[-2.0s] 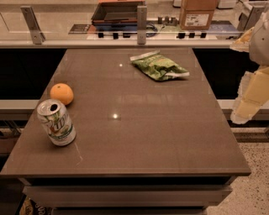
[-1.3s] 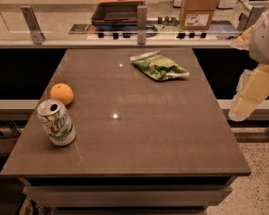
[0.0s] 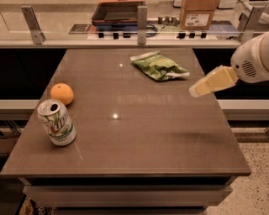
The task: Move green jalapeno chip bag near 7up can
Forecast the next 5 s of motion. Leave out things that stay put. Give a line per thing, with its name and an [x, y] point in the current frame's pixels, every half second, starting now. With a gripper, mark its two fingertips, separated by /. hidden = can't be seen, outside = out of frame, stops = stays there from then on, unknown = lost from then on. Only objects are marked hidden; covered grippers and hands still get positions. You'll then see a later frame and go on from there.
robot gripper with yellow fingers: [192, 92]/[235, 54] [175, 78]/[214, 50] [168, 73]/[206, 48] [167, 68]/[203, 47] [163, 64]/[199, 45] [158, 69]/[191, 51] [152, 75]/[184, 56] [150, 77]/[180, 59] [153, 76]/[177, 61] [155, 74]/[173, 62] [158, 73]/[171, 63]

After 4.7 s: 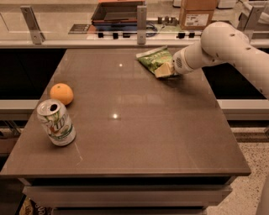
green jalapeno chip bag: [161, 63] [162, 62] [163, 61] [163, 60] [163, 60] [165, 59] [170, 53] [173, 50] [174, 52] [171, 65] [158, 80]
robot gripper with yellow fingers: [156, 73]/[172, 62] [158, 72]/[170, 63] [161, 71]/[169, 63] [162, 70]/[168, 64] [162, 70]/[168, 64] [164, 67]/[170, 62] [168, 62]/[174, 56] [173, 58]/[178, 52] [176, 61]/[181, 54] [174, 75]/[179, 66] [164, 92]/[169, 82]

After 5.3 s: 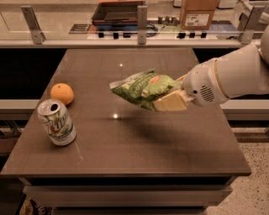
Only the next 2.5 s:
green jalapeno chip bag: [147, 91] [130, 105] [118, 121] [117, 121] [117, 125] [116, 130]
robot gripper with yellow fingers: [154, 105]/[159, 94] [138, 120]/[144, 109] [127, 137]/[132, 125] [126, 137]/[132, 125] [123, 141]/[131, 122] [119, 144]/[131, 119]

